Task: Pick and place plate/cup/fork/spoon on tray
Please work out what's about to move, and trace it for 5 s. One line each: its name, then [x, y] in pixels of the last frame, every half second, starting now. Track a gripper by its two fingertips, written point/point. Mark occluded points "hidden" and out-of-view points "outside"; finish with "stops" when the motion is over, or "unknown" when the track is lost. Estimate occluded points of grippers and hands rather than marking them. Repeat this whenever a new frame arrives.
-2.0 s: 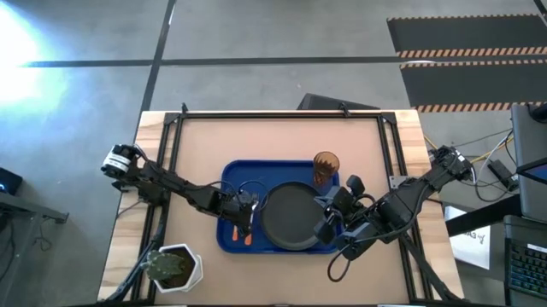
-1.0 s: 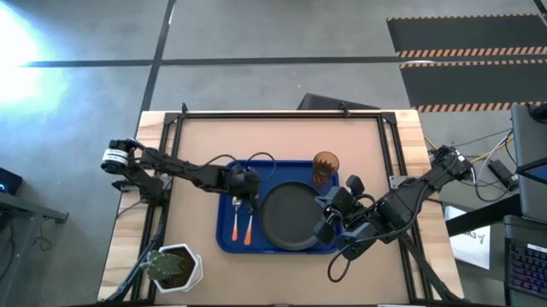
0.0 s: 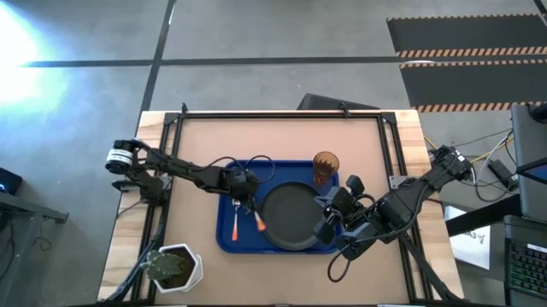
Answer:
fork with orange handle: [253, 207] [252, 215] [252, 218] [252, 218] [251, 219] [249, 220] stops
robot's left gripper: [255, 194]/[255, 194] [254, 193]/[254, 193] [254, 200]/[254, 200] [256, 213]/[256, 213] [257, 215]/[257, 215] [256, 220]/[256, 220] [252, 221]/[252, 221] [254, 219]/[254, 219] [248, 219]/[248, 219] [246, 220]/[246, 220] [245, 212]/[245, 212]

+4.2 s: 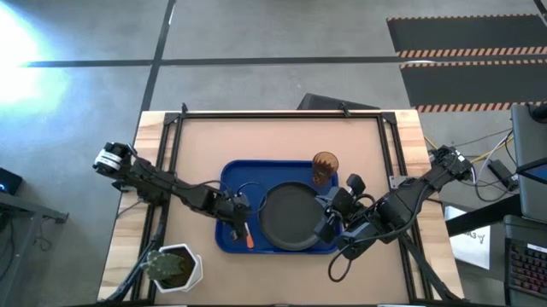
robot's left gripper: [247, 221]/[247, 221] [242, 216]/[242, 216] [245, 208]/[245, 208] [247, 203]/[247, 203] [249, 192]/[249, 192] [234, 169]/[234, 169] [211, 156]/[211, 156] [205, 156]/[205, 156] [188, 153]/[188, 153] [179, 155]/[179, 155] [177, 156]/[177, 156]
robot's right gripper: [316, 199]/[316, 199] [316, 199]/[316, 199] [316, 199]/[316, 199] [316, 199]/[316, 199] [316, 199]/[316, 199] [320, 212]/[320, 212] [335, 226]/[335, 225] [332, 236]/[332, 236] [339, 221]/[339, 221] [342, 174]/[342, 174] [361, 162]/[361, 162]

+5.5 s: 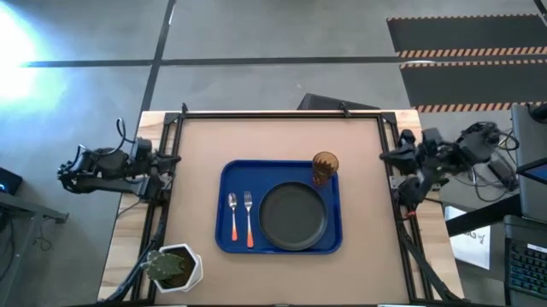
robot's left gripper: [180, 158]/[180, 158] [181, 179]/[181, 179] [182, 186]/[182, 186] [191, 190]/[191, 190] [196, 201]/[196, 201] [207, 205]/[207, 205] [214, 186]/[214, 186] [221, 182]/[221, 182] stops
robot's right gripper: [372, 165]/[372, 165] [380, 199]/[380, 199] [407, 229]/[407, 229] [406, 229]/[406, 229] [401, 232]/[401, 232] [369, 220]/[369, 220] [352, 193]/[352, 193] [352, 173]/[352, 173] [348, 165]/[348, 165] [345, 171]/[345, 171] [348, 170]/[348, 170]

